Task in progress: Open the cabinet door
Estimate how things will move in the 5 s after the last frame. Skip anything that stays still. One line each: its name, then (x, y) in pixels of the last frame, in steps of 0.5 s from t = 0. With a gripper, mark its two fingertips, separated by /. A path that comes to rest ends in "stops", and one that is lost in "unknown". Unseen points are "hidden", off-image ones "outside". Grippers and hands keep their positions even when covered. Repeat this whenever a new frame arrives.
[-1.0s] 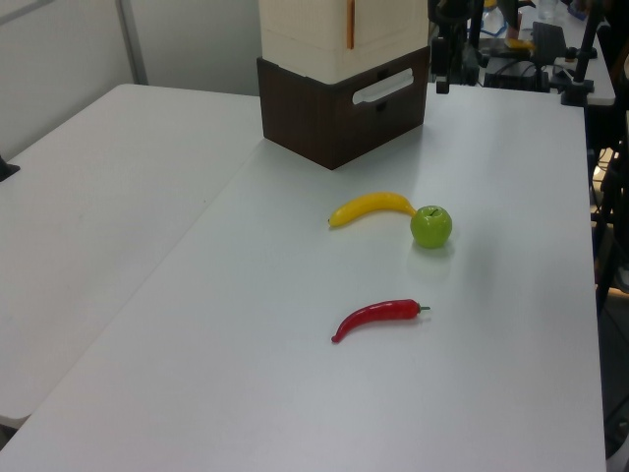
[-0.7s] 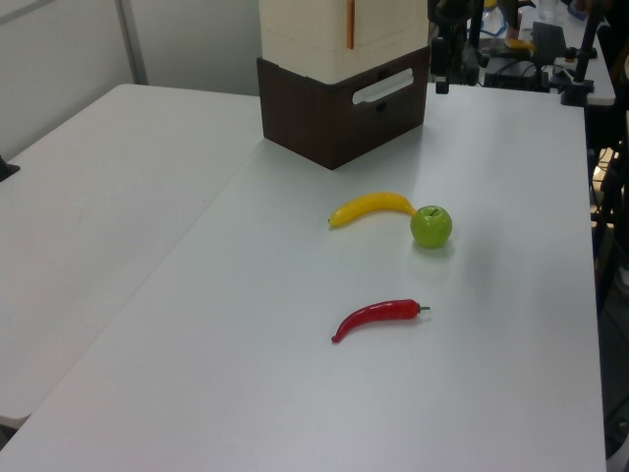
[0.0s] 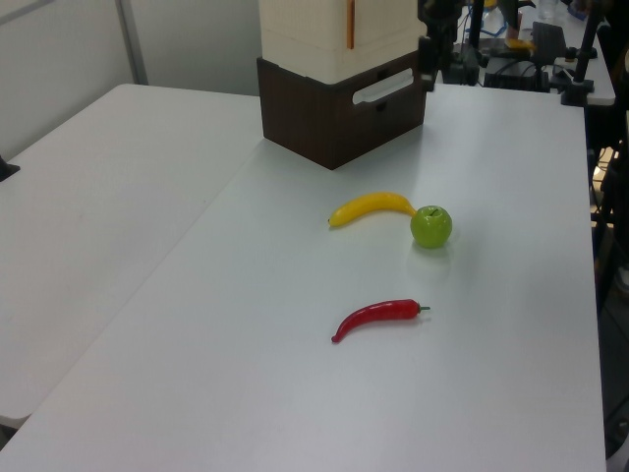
gripper: (441, 71)/(426, 91) (411, 37)/(381, 49) (390, 21)/(357, 28) (371, 15)/(340, 19) (362, 20)/(341, 25) (357, 21)/(342, 25) (354, 22)/(346, 24) (352, 23)/(348, 25) (359, 25)/(355, 27) (379, 25)/(363, 31) outside/(370, 3)

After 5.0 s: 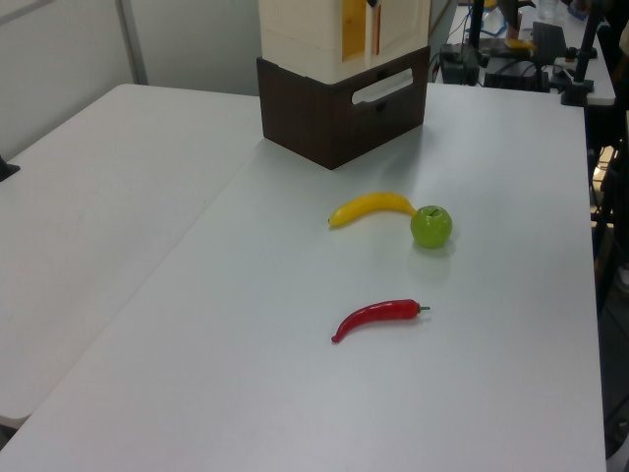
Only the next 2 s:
cream cabinet door with orange handle: (394, 27) (397, 27) (399, 27) (427, 29) (458, 26)
gripper: outside/(370, 2) outside outside outside/(367, 9) (428, 9)/(407, 26)

